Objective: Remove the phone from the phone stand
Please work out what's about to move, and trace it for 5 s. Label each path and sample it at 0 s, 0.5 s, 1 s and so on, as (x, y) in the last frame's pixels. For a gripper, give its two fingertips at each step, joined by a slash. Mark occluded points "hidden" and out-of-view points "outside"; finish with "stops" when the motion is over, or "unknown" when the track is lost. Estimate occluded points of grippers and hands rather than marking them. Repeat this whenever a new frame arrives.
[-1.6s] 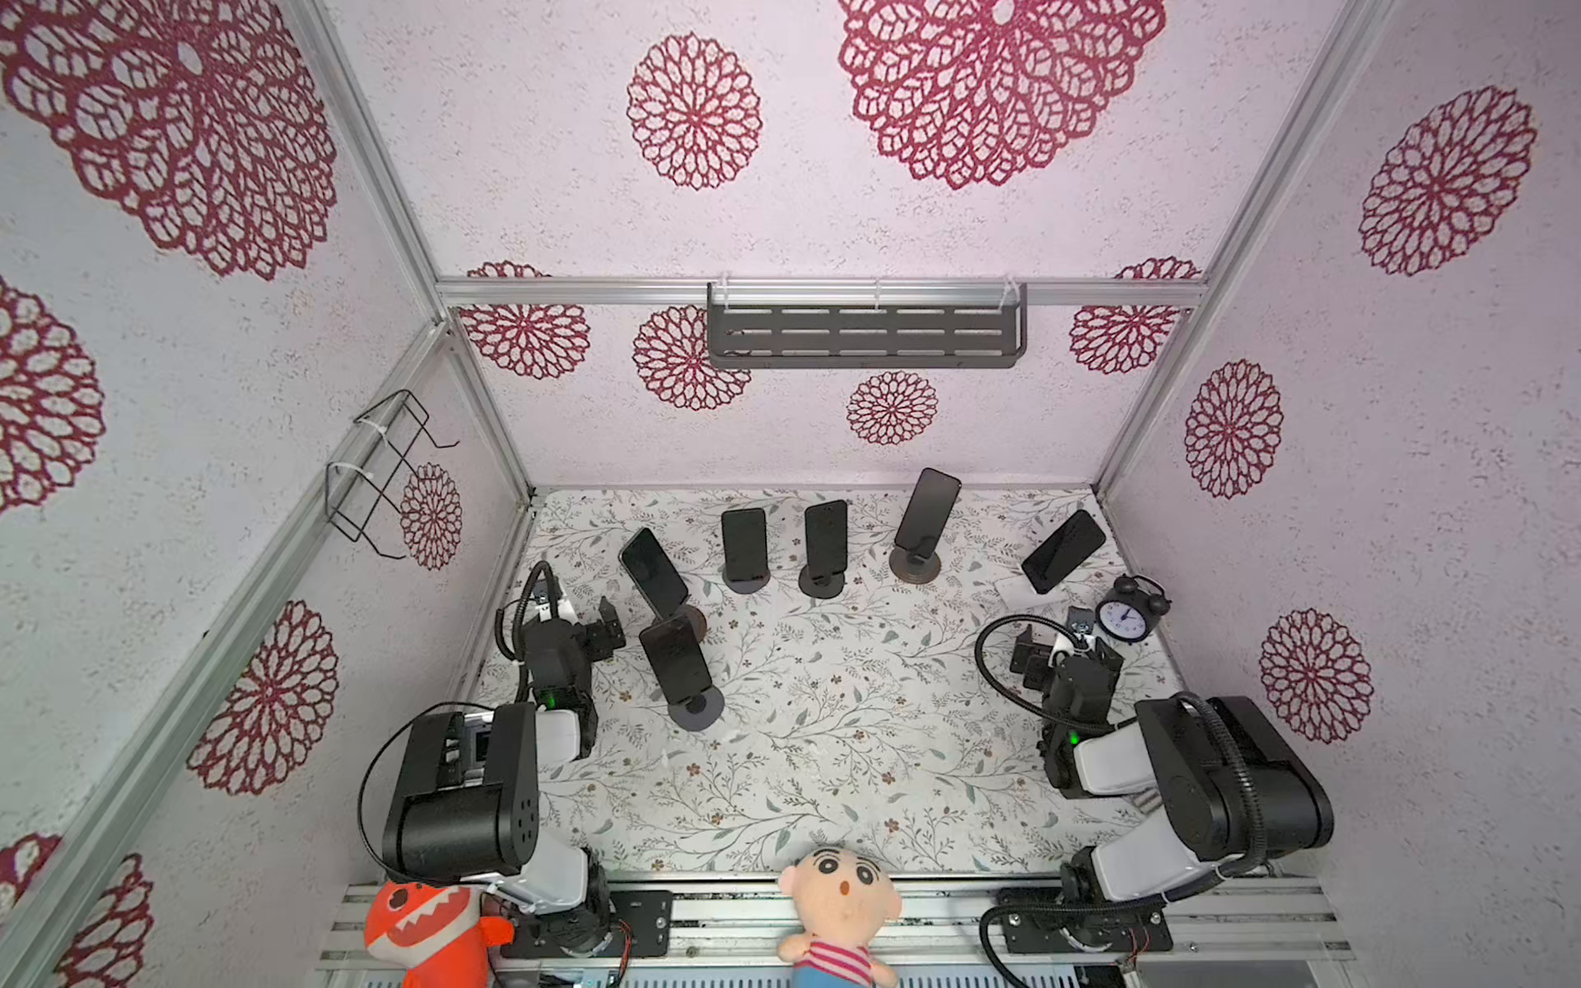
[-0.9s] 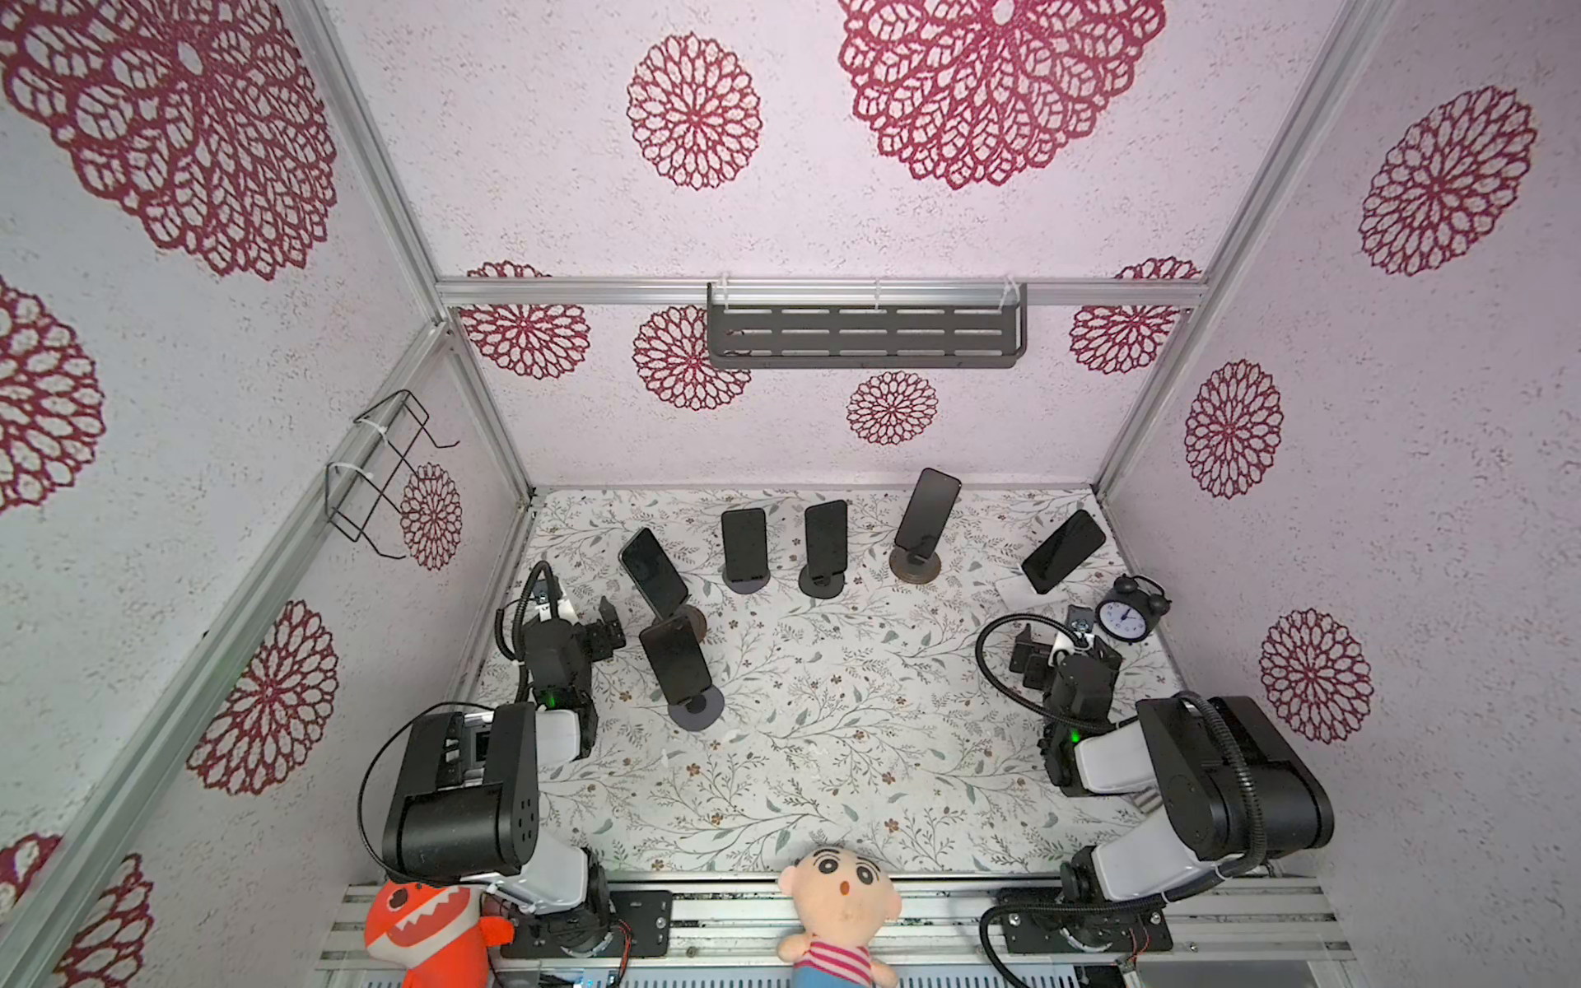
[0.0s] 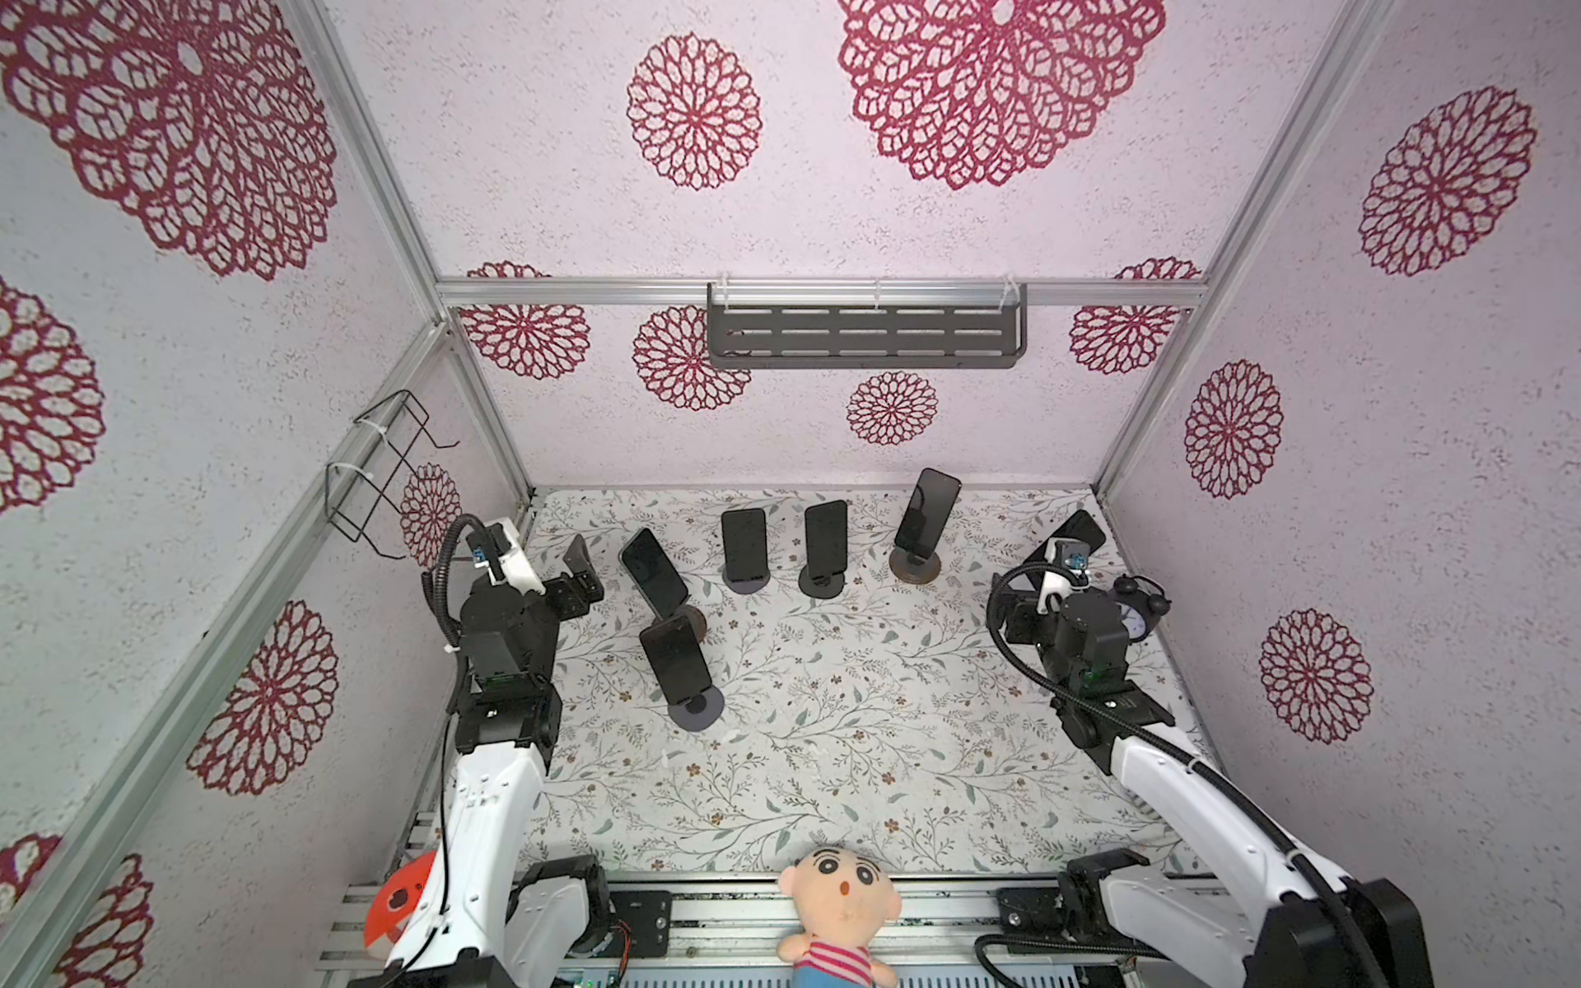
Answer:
black phone: (674, 657) (676, 657) (677, 657) (684, 652) (692, 645) (700, 608) (751, 600) (785, 622) (794, 629) (801, 632) (808, 635)
robot's left gripper: (521, 558)/(584, 540) (641, 599)/(687, 597) (643, 630)/(678, 625) (653, 628)/(669, 625) (665, 623)/(671, 622) (677, 592)/(682, 591) (724, 546)/(729, 545) (770, 581)/(775, 580) (775, 587)/(779, 586) (773, 585)/(777, 584) (748, 573)/(773, 567)
robot's right gripper: (996, 578)/(1064, 582) (917, 634)/(966, 621) (914, 640)/(961, 623) (915, 647)/(962, 630) (908, 649)/(953, 632) (898, 644)/(941, 625) (854, 620)/(898, 591) (780, 649)/(828, 610) (765, 641)/(810, 612) (770, 635)/(805, 613) (785, 639)/(823, 619)

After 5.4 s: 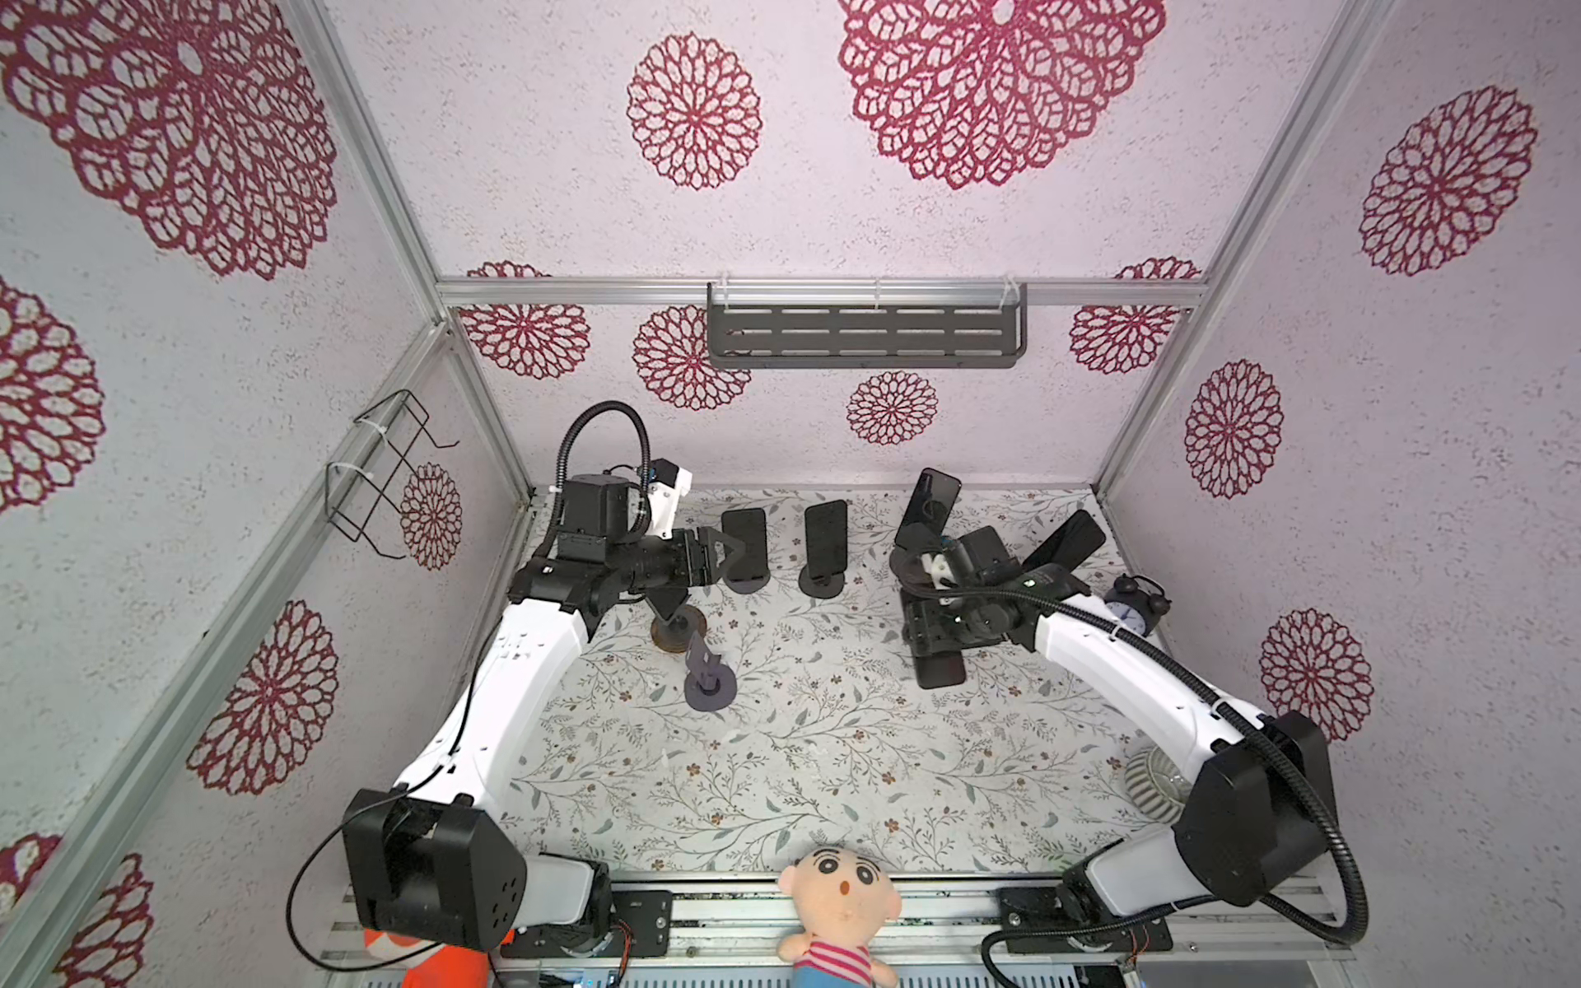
black phone: (934, 640) (996, 662) (1000, 669) stops
robot's left gripper: (713, 550)/(744, 549) (674, 535)/(713, 537) (668, 534)/(708, 536) (667, 534)/(707, 536) (667, 534)/(708, 536) (667, 534)/(708, 536) (667, 534)/(708, 536) (619, 537)/(669, 535) (602, 557)/(636, 546) (615, 560)/(634, 552) (625, 557)/(629, 555)
robot's right gripper: (907, 636)/(951, 630) (970, 662)/(1015, 661) (978, 670)/(1022, 669) (981, 678)/(1024, 678) (981, 678)/(1024, 679) (977, 677)/(1027, 677) (978, 666)/(1028, 666) (971, 623)/(1025, 623) (950, 623)/(1000, 620) stops

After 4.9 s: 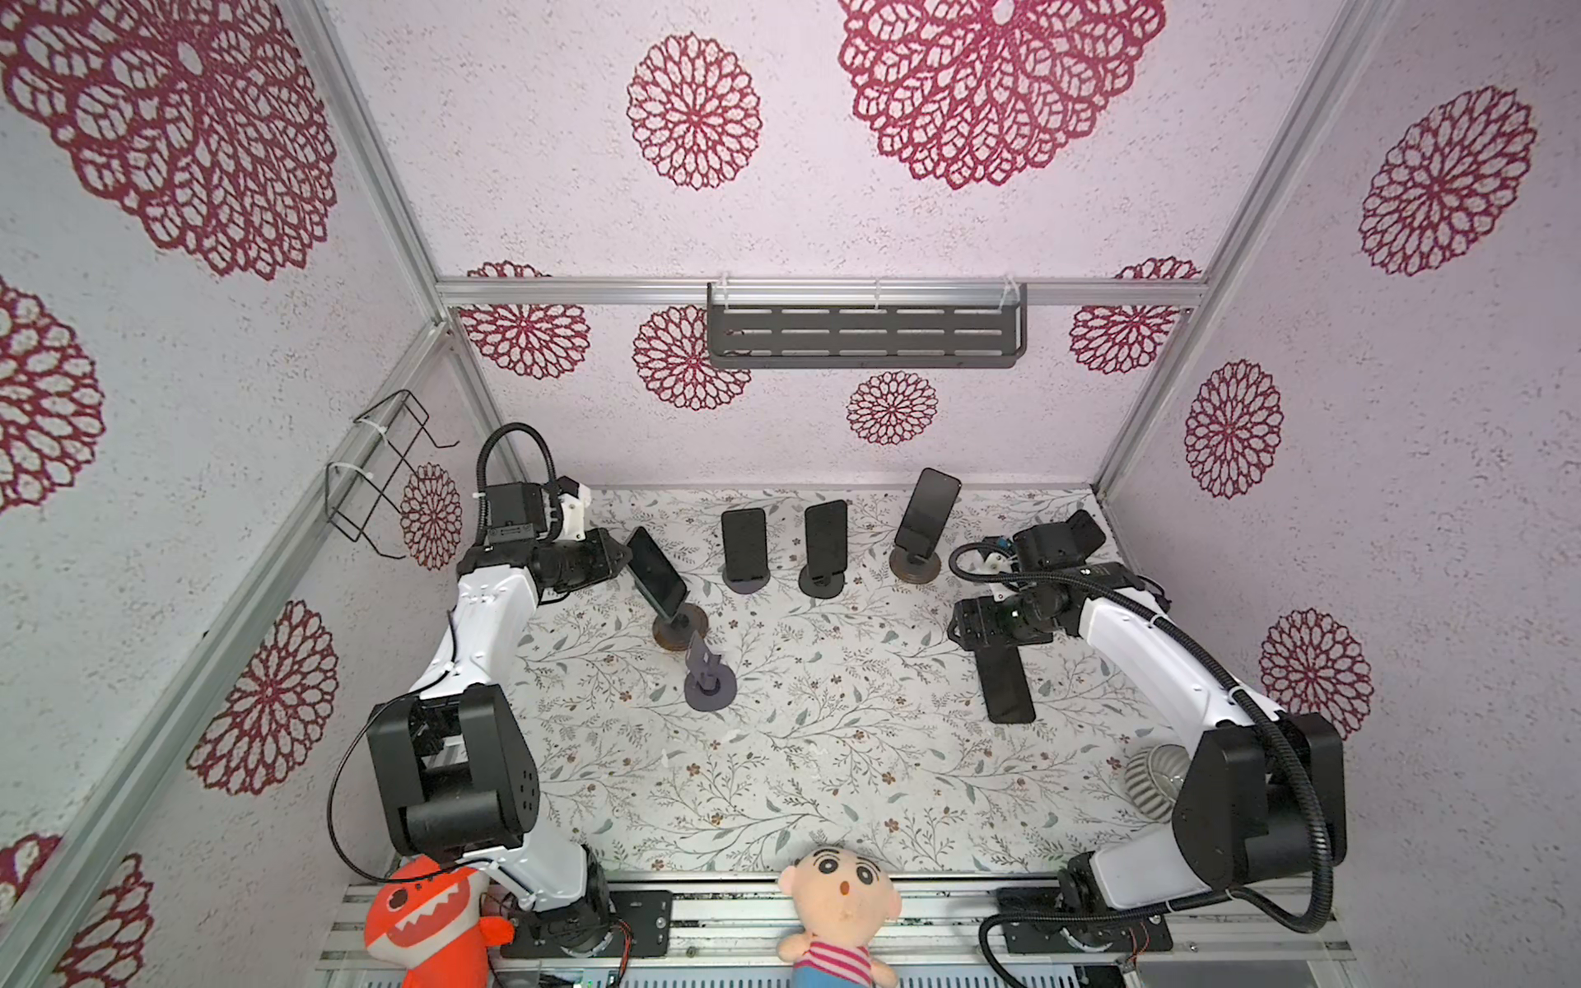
teal-backed phone: (657, 571) (657, 568) (657, 556) (684, 541) (800, 600) (830, 628) (835, 630) (835, 632) (837, 644) (855, 642) (855, 642)
robot's left gripper: (624, 557)/(630, 554) (625, 558)/(630, 556) (625, 545)/(629, 544) (649, 531)/(653, 530) (760, 576)/(763, 575) (795, 600)/(798, 598) (798, 599)/(800, 597) (797, 598)/(800, 597) (796, 597)/(800, 595) (796, 595)/(802, 592) (771, 591)/(786, 585)
robot's right gripper: (950, 635)/(999, 631) (949, 634)/(998, 630) (945, 627)/(992, 620) (898, 615)/(942, 596) (857, 613)/(903, 587) (827, 640)/(879, 609) (809, 639)/(855, 613) (811, 638)/(850, 615) (809, 636)/(848, 613) (821, 631)/(846, 617) (857, 648)/(907, 631)

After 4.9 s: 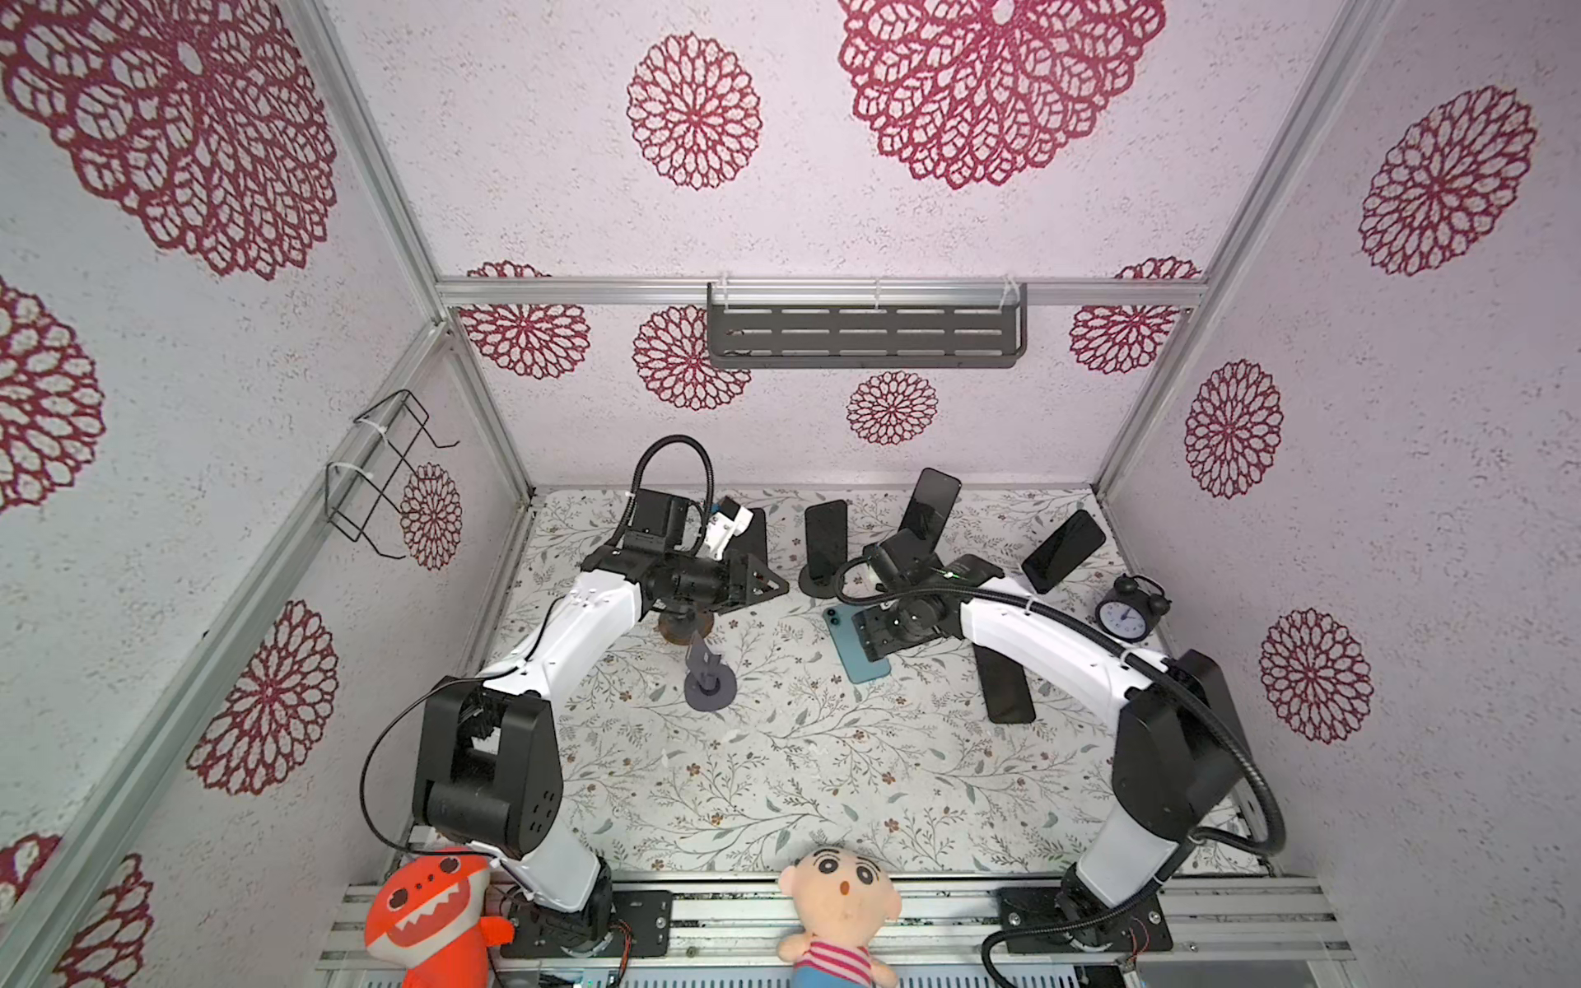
teal-backed phone: (855, 642) (855, 642) (855, 642) (856, 643) (867, 653) (862, 664) (857, 676) (852, 687) (854, 687) stops
robot's left gripper: (775, 593)/(788, 588) (761, 586)/(779, 580) (760, 586)/(778, 580) (760, 586)/(778, 579) (760, 586)/(778, 579) (773, 612)/(795, 601) (811, 646)/(835, 629) (793, 635)/(822, 619) (760, 625)/(789, 611) (774, 630)/(802, 615) (812, 656)/(837, 635)
robot's right gripper: (862, 644)/(907, 628) (848, 671)/(897, 652) (843, 665)/(886, 650) (845, 664)/(884, 651) (858, 673)/(896, 660) (871, 676)/(910, 664) (875, 684)/(911, 672) (844, 681)/(895, 669) (831, 698)/(881, 692) (836, 697)/(879, 690) (844, 681)/(885, 672)

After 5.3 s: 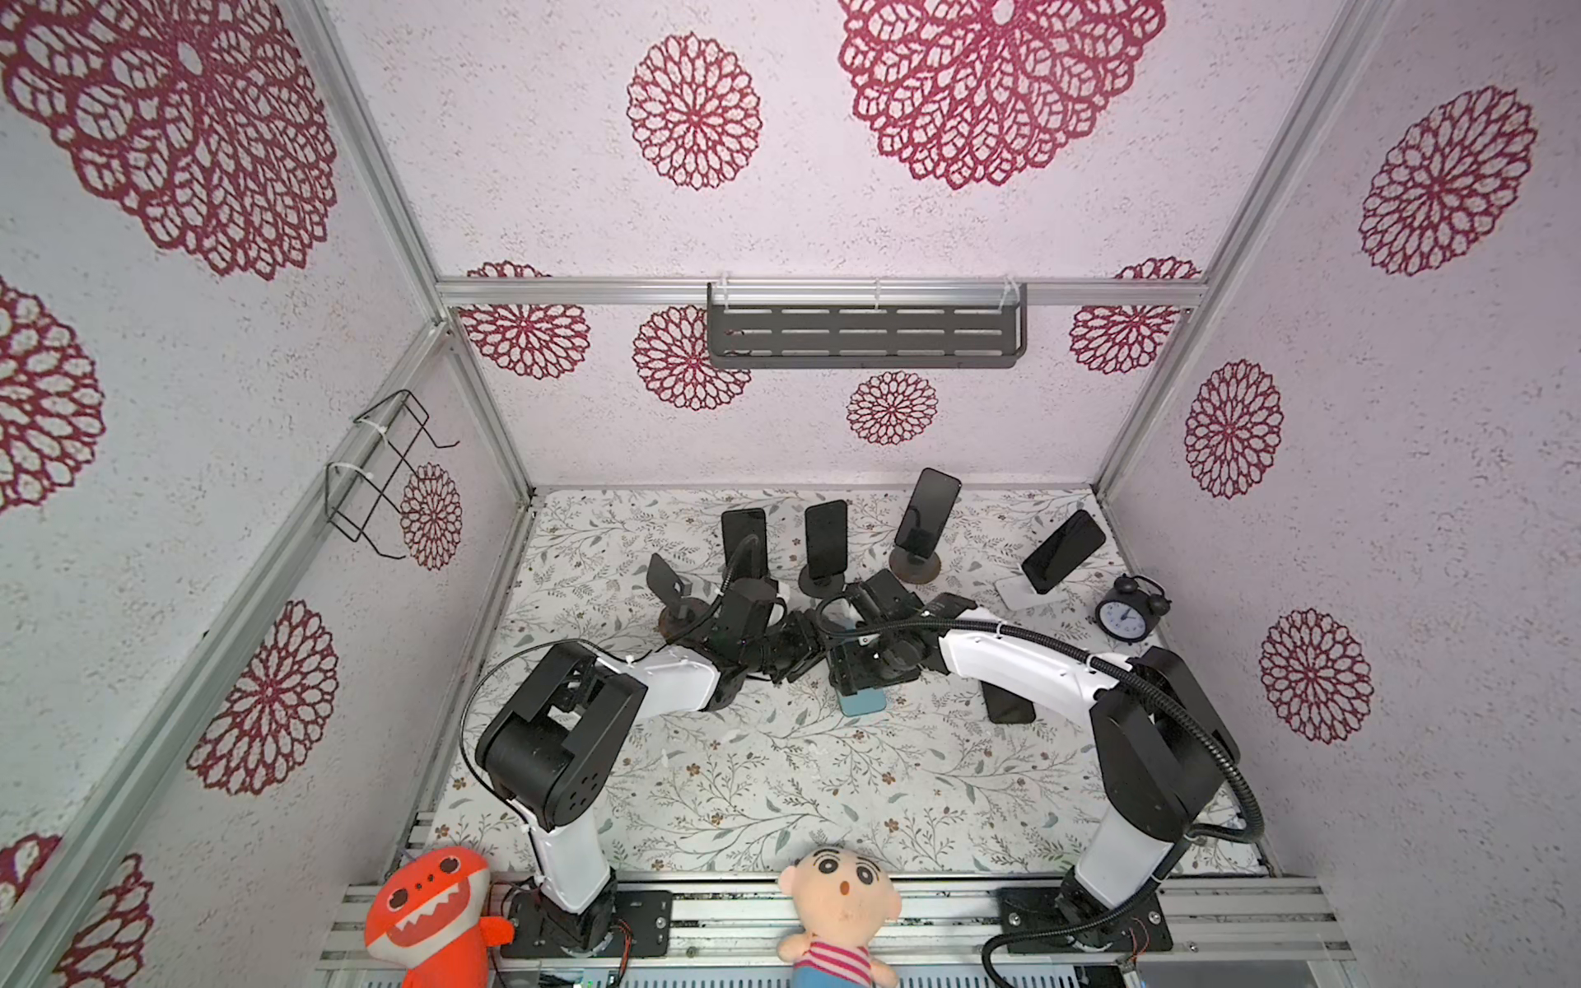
teal-backed phone: (857, 672) (860, 660) (868, 638) (875, 611) (881, 600) (872, 615) (873, 614) (864, 620) (860, 620) (862, 606) (867, 598)
robot's left gripper: (827, 654)/(847, 635) (839, 644)/(843, 640) (848, 616)/(852, 613) (855, 593)/(856, 591) (831, 605)/(854, 582) (840, 616)/(872, 590) (843, 617)/(875, 590) (849, 621)/(879, 594) (852, 619)/(874, 599) (863, 591)/(876, 578) (874, 583)/(879, 573)
robot's right gripper: (834, 680)/(875, 671) (828, 661)/(870, 655) (900, 642)/(919, 654) (883, 643)/(887, 647) (890, 633)/(894, 633) (879, 647)/(883, 646) (876, 645)/(881, 644) (868, 650)/(872, 649) (860, 634)/(894, 623) (887, 616)/(899, 621) (876, 614)/(874, 618)

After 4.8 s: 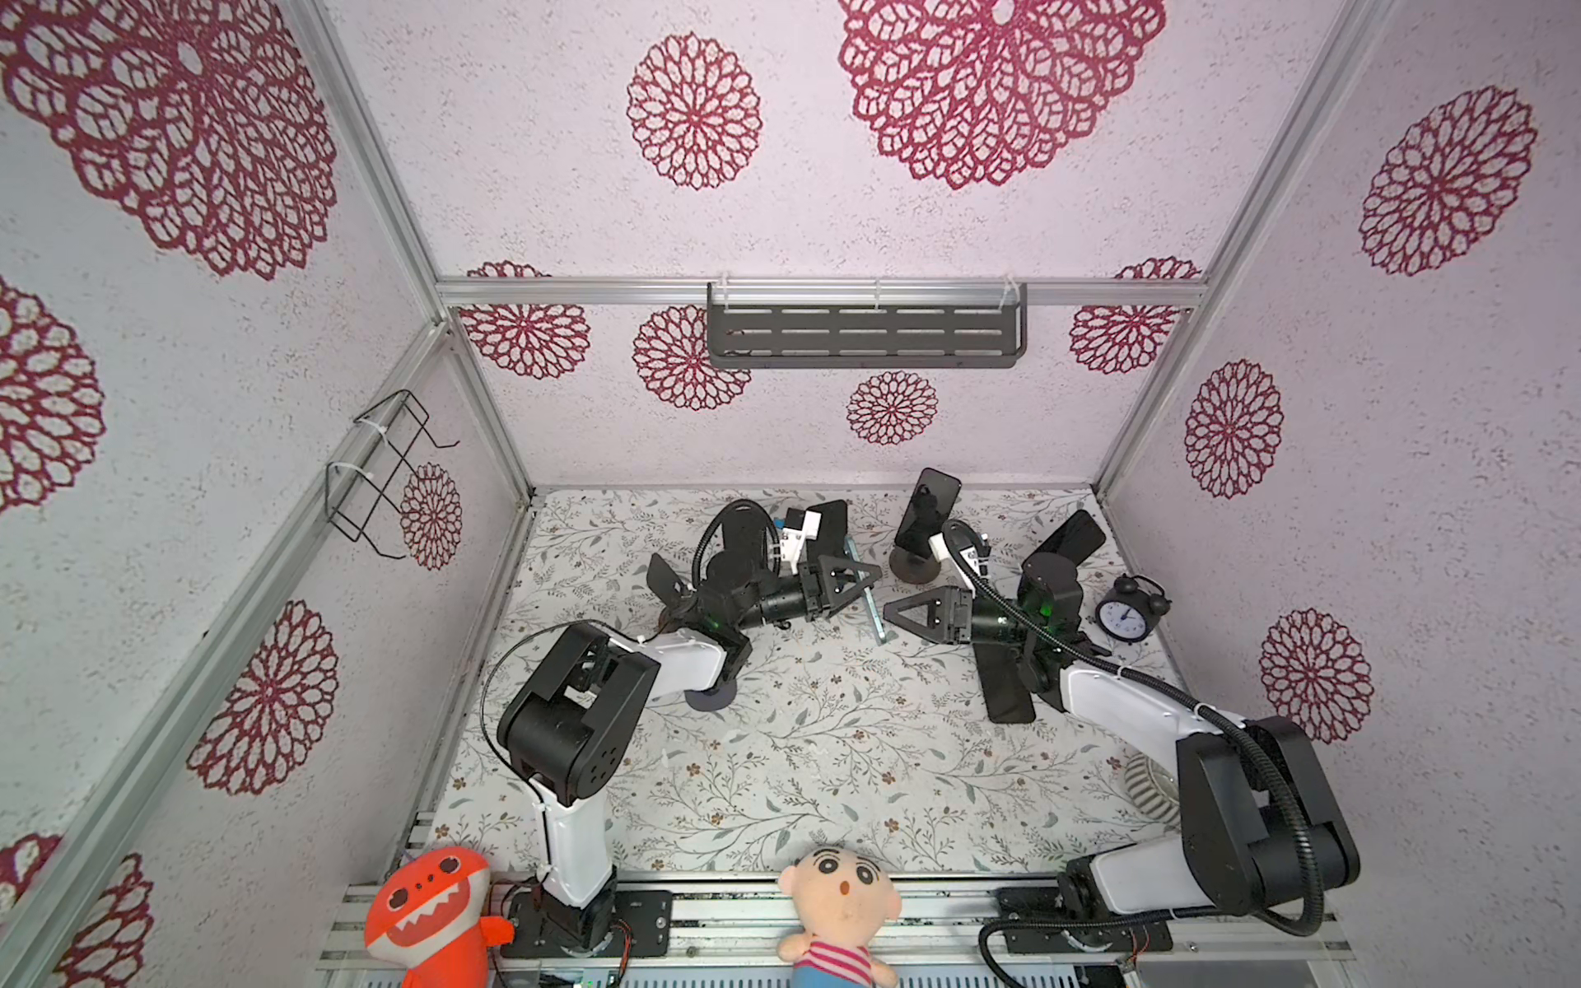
teal-backed phone: (867, 598) (867, 598) (869, 598) (885, 600) (918, 624) (953, 660) (951, 667) (946, 679) stops
robot's left gripper: (872, 583)/(879, 573) (876, 581)/(880, 572) (878, 582)/(882, 574) (877, 584)/(885, 578) (832, 558)/(858, 550) (698, 540)/(736, 527) (699, 572)/(733, 559) (694, 575)/(724, 560) stops
robot's right gripper: (884, 611)/(882, 615) (867, 616)/(868, 621) (865, 619)/(866, 624) (869, 621)/(876, 621) (907, 655)/(939, 661) (939, 690)/(984, 692) (935, 694)/(979, 696) stops

